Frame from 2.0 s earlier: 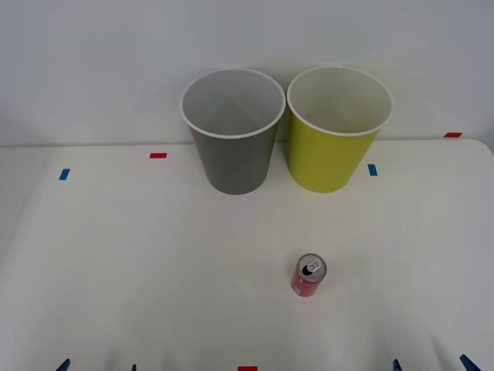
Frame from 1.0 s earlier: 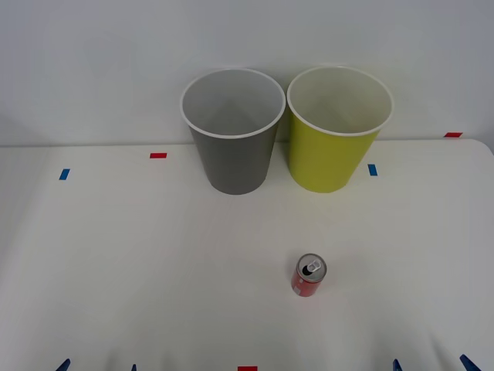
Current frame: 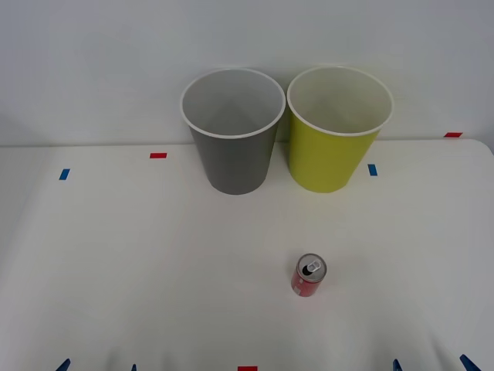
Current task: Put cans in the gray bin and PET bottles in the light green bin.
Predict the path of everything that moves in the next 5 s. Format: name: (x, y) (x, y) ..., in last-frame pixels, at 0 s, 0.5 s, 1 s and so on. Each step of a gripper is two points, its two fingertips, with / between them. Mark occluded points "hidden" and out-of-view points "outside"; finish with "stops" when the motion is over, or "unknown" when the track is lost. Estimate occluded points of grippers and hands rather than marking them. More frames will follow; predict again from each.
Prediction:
robot's right gripper: (399, 363)/(461, 358) (399, 363)/(461, 358) (399, 363)/(461, 358) (399, 363)/(461, 358) (400, 362)/(463, 356) (360, 359)/(415, 340) (324, 333)/(373, 311) (299, 300)/(346, 279) (285, 282)/(332, 262) (282, 268)/(328, 249) (299, 258)/(316, 252)

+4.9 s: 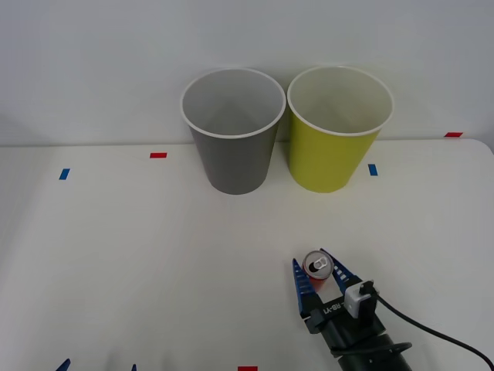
red soda can: (315, 272) (315, 272) (310, 256) (313, 231) (308, 188) (299, 143) (279, 88) (258, 63) (246, 51) (240, 59) (240, 104)
robot's right gripper: (297, 259)/(318, 251) (305, 254)/(311, 252) (299, 235)/(305, 233) (301, 214)/(306, 212) (296, 168)/(301, 166) (275, 119)/(279, 118) (262, 63)/(266, 62) (240, 42)/(244, 41) (229, 26)/(233, 25) (223, 20)/(227, 19) (220, 20)/(229, 17)

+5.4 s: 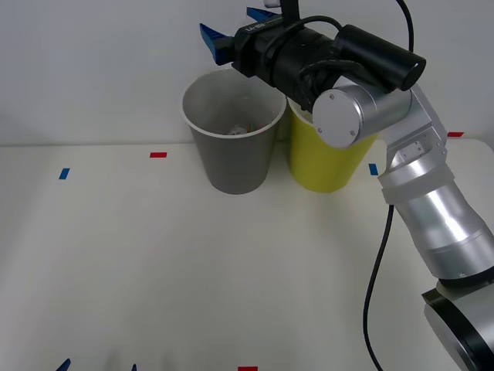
robot's right gripper: (202, 23)/(242, 9) (195, 2)/outside (272, 32)/(331, 5) (381, 85)/(448, 66) (429, 108)/outside (429, 121)/outside (427, 137)/outside (424, 208)/(492, 207) (425, 259)/(491, 261) (422, 310)/(489, 310) (410, 332)/(474, 327)

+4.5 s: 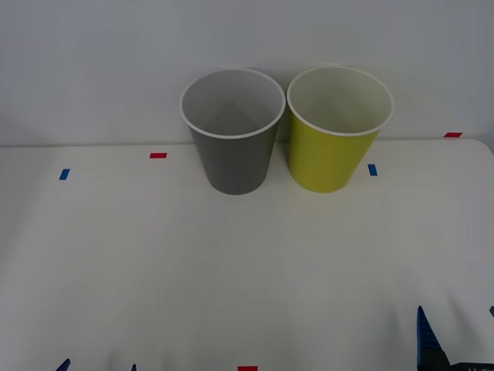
robot's right gripper: (424, 307)/(490, 307) (411, 331)/(475, 326) (402, 354)/(465, 348) stops

